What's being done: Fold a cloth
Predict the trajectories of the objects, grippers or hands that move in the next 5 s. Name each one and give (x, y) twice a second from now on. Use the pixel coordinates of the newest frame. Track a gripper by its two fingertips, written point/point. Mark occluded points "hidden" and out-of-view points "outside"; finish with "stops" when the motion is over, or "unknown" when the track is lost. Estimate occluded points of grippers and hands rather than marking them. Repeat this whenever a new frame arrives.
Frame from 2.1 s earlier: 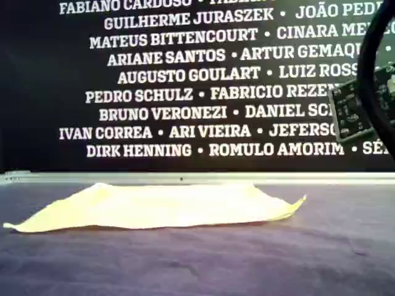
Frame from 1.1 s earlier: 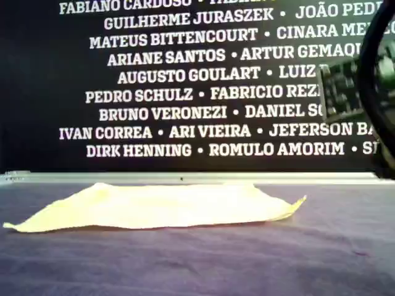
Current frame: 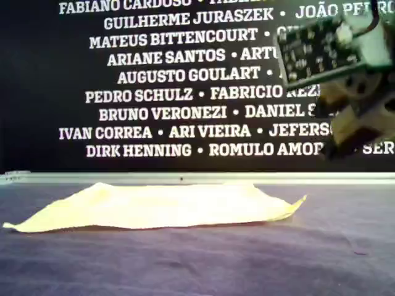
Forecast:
yellow cloth: (162, 206) (162, 206) (162, 206) (162, 205) (163, 206) (163, 206) (164, 206) (164, 206) (164, 206) (168, 205) (174, 205)
left gripper: outside outside outside (5, 232)/(33, 214) (30, 229)/(54, 207) (31, 229)/(55, 207) (43, 225)/(67, 203) (43, 225)/(57, 214) (45, 220)/(51, 215) (27, 188)/(33, 182) (38, 189)/(44, 182)
right gripper: (324, 157)/(317, 116) (318, 184)/(309, 147) (313, 211)/(301, 179) (304, 231)/(292, 203) (287, 227)/(275, 200) (270, 224)/(257, 197) (268, 223)/(256, 197) (267, 222)/(260, 208) (265, 223)/(262, 215) (280, 228)/(276, 219) (276, 197)/(273, 189)

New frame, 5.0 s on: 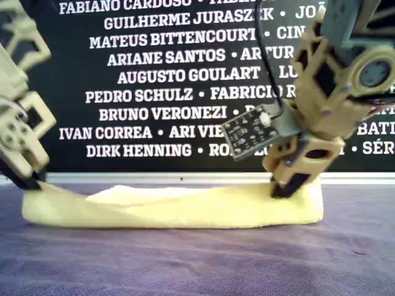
yellow cloth: (174, 205) (174, 188) (176, 188) (179, 188) (179, 189) (177, 190) (175, 191) (174, 189) (178, 195) (168, 192) (171, 195)
left gripper: (38, 189)/(44, 182) (80, 158)/(85, 154) (90, 161)/(94, 158) (99, 165)/(103, 162) (105, 167)/(109, 164) (104, 168)/(109, 164) (104, 169)/(109, 163) (94, 162)/(100, 155) (94, 183)/(103, 171) (86, 164)/(92, 157) (85, 181)/(96, 169)
right gripper: (276, 197)/(273, 189) (257, 190)/(255, 184) (252, 183)/(251, 178) (248, 177)/(247, 172) (248, 172)/(247, 166) (254, 169)/(252, 160) (260, 166)/(258, 154) (267, 122)/(264, 111) (267, 131)/(263, 121) (272, 145)/(267, 132) (276, 116)/(271, 103)

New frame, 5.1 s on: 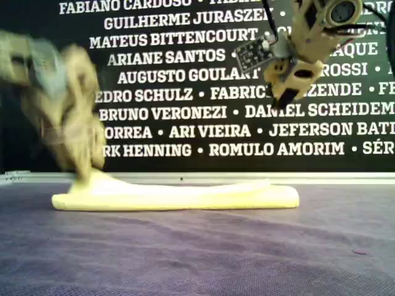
left gripper: (85, 186)/(98, 173) (90, 162)/(105, 154) (64, 121)/(82, 108) (62, 64)/(77, 49) outside outside outside outside outside outside (65, 201)/(79, 172)
right gripper: (277, 109)/(272, 96) (287, 121)/(281, 107) (304, 96)/(298, 81) (324, 44)/(317, 29) (359, 31)/(349, 17) (374, 40)/(360, 24) (359, 121)/(348, 92) (356, 134)/(345, 103) (339, 147)/(329, 119) (313, 173)/(305, 150) (287, 200)/(280, 180)

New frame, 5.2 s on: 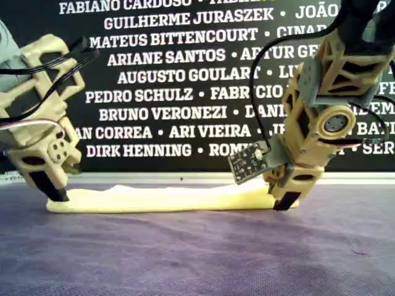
yellow cloth: (173, 199) (173, 199) (173, 198) (174, 198) (175, 199) (176, 206) (176, 212) (176, 214) stops
left gripper: (65, 201)/(79, 172) (73, 210)/(85, 183) (78, 212)/(87, 190) (80, 208)/(87, 195) (77, 208)/(82, 200) (51, 216)/(56, 208) (25, 225)/(29, 216) (6, 219)/(15, 207) outside outside outside
right gripper: (277, 210)/(270, 192) (279, 209)/(272, 192) (280, 208)/(274, 193) (280, 208)/(275, 197) (282, 210)/(279, 202) (297, 221)/(293, 211) (312, 231)/(307, 220) (318, 232)/(313, 218) (326, 173)/(312, 151) (343, 150)/(330, 117) (346, 187)/(332, 156)

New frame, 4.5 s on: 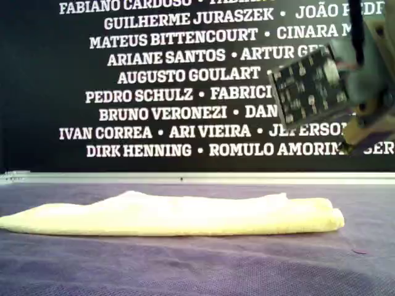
yellow cloth: (176, 216) (176, 216) (176, 216) (176, 216) (173, 212) (159, 207) (132, 203) (110, 200) (110, 205) stops
right gripper: (343, 150)/(330, 117) (346, 187)/(332, 156) (337, 219)/(321, 190) (326, 234)/(316, 215) (299, 202)/(294, 193) (236, 166)/(231, 160) (136, 159)/(132, 154) (60, 149)/(56, 142) (75, 120)/(69, 105) (144, 90)/(137, 68) (293, 56)/(287, 31)

